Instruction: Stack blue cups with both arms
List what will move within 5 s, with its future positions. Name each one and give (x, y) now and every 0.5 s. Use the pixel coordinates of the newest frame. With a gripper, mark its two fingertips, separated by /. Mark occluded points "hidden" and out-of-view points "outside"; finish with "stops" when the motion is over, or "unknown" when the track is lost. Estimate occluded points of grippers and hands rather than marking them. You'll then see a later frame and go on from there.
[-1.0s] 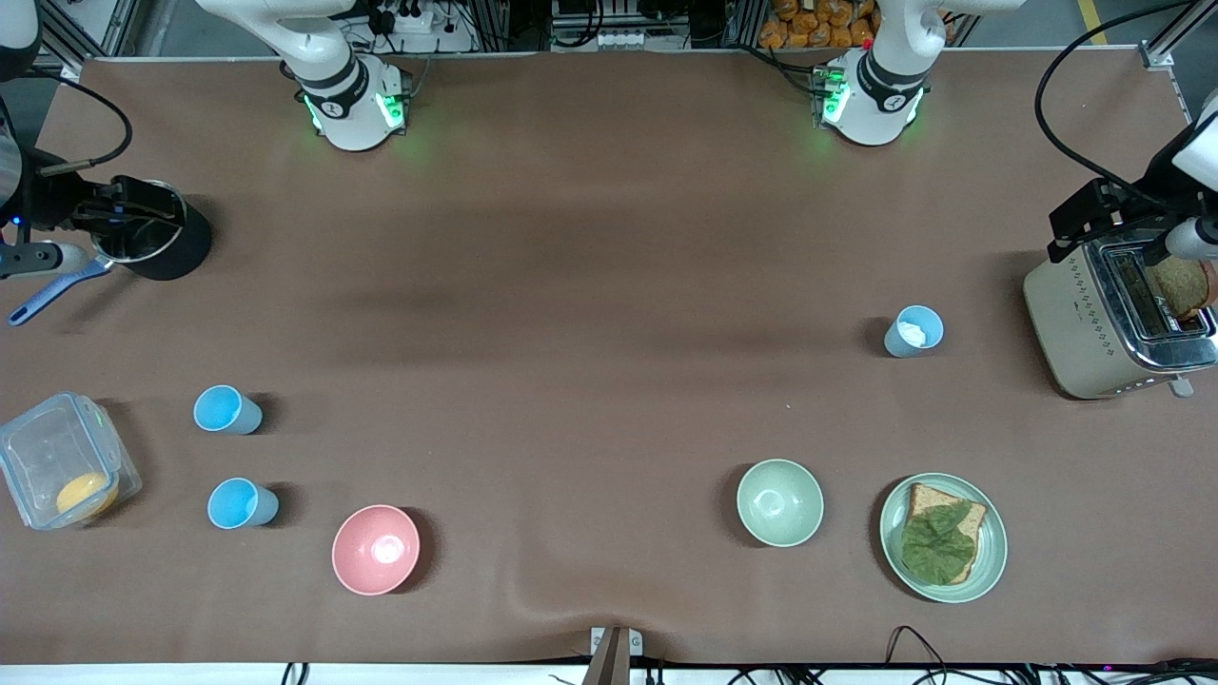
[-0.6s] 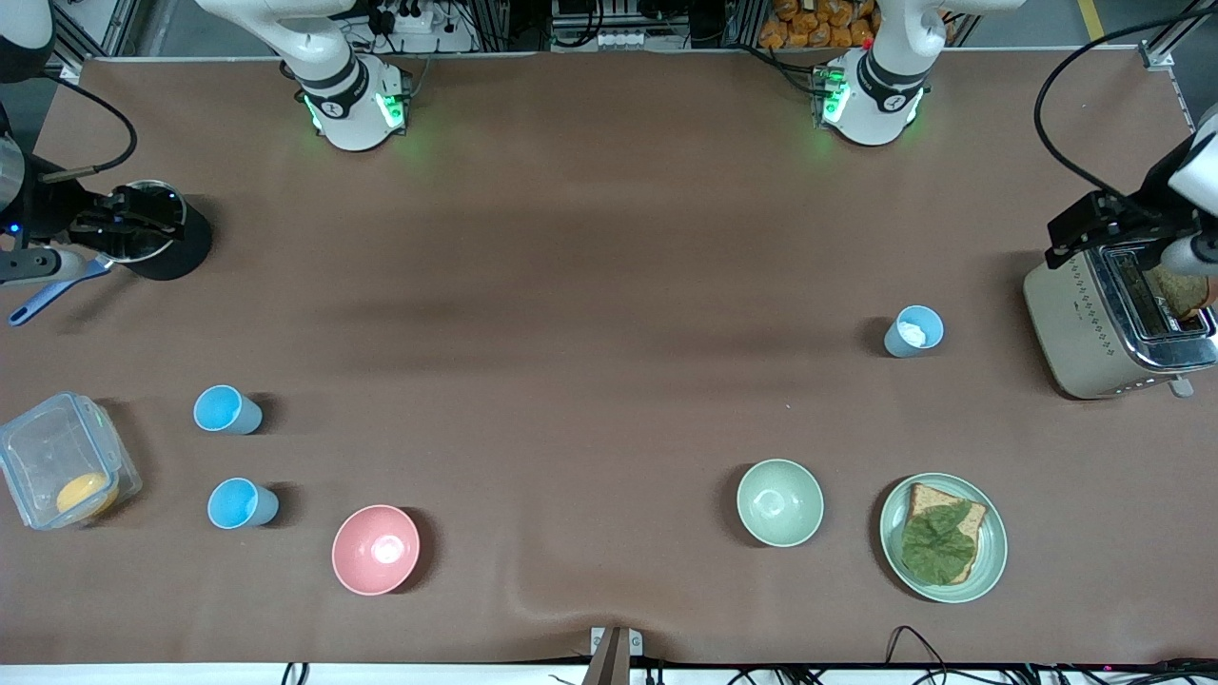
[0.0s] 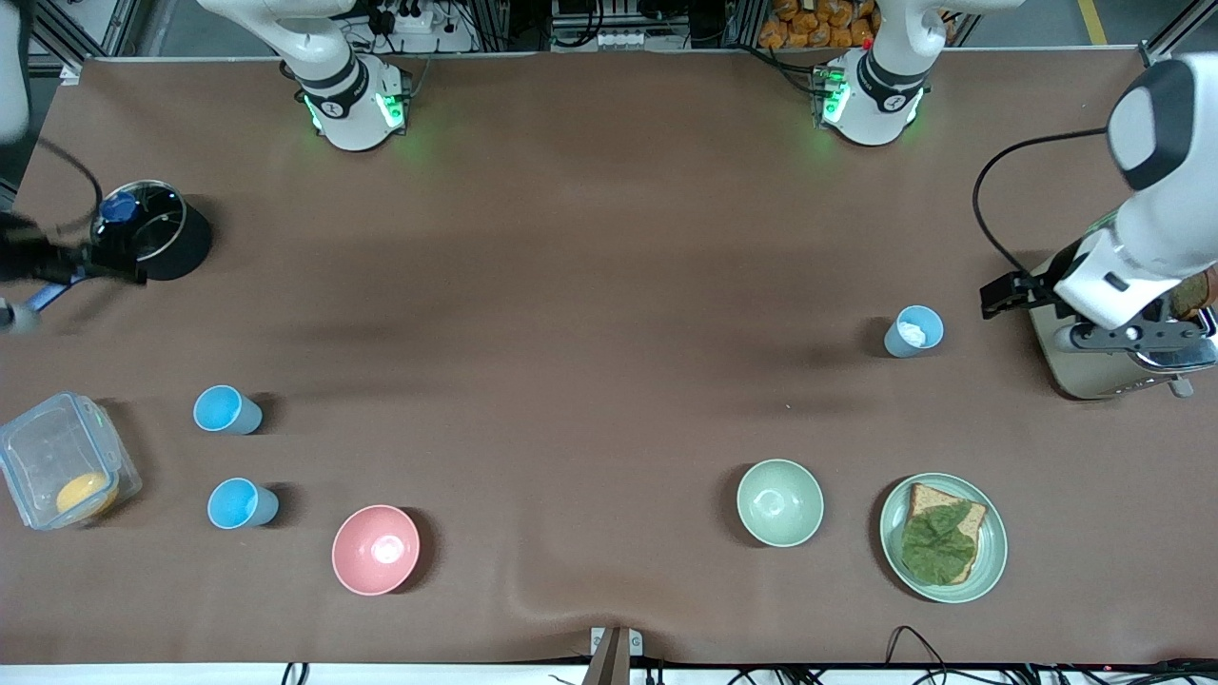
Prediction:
blue cup: (226, 409) (226, 409) (226, 409) (226, 409) (233, 401) (242, 392) (247, 385) (254, 379) (292, 371) (354, 362) (429, 336)
pale blue cup: (913, 331) (913, 331) (913, 331) (913, 331) (841, 330) (755, 329) (664, 308) (600, 297) (581, 299) stops
robot's left gripper: (988, 313)/(1055, 312) (943, 321)/(1001, 319) (918, 327)/(969, 325) (924, 333)/(944, 332) (914, 357)/(915, 357) (791, 339)/(793, 339) (668, 293)/(670, 293) (614, 285)/(615, 285) (590, 290)/(592, 289) (569, 303)/(598, 289) (632, 314)/(687, 289)
robot's right gripper: (74, 278)/(144, 275) (129, 369)/(186, 365) (159, 399)/(213, 392) (172, 406)/(221, 399) (206, 401)/(215, 399) (217, 397)/(220, 396) (224, 390)/(227, 389) (233, 379)/(236, 378) (254, 374)/(257, 374) (340, 361)/(344, 362) (415, 341)/(419, 341)

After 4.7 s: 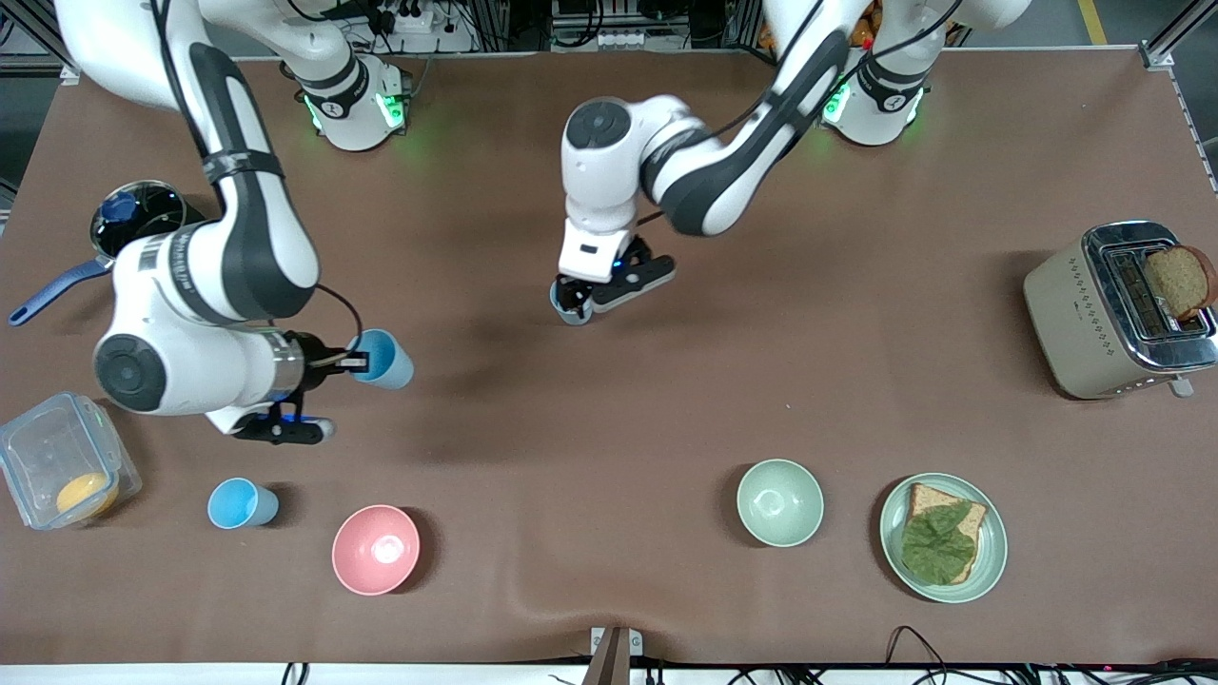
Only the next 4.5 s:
blue cup: (383, 358) (470, 316) (558, 273) (578, 266) (576, 270) (573, 277) stops
robot's left gripper: (582, 313)/(628, 290) (716, 316)/(779, 294) (896, 327)/(970, 312) (935, 301)/(1013, 291) (934, 301)/(1011, 291) (929, 303)/(1005, 293) (921, 302)/(996, 292) (933, 295)/(1009, 285) (958, 269)/(1039, 258) (999, 270)/(1083, 262)
robot's right gripper: (360, 357)/(364, 358) (496, 314)/(499, 315) (553, 259)/(557, 259) (556, 258)/(559, 258) (552, 263)/(555, 263) (548, 271)/(563, 271) (512, 284)/(566, 286) (363, 344)/(418, 339) (201, 326)/(264, 321) (124, 243)/(195, 237)

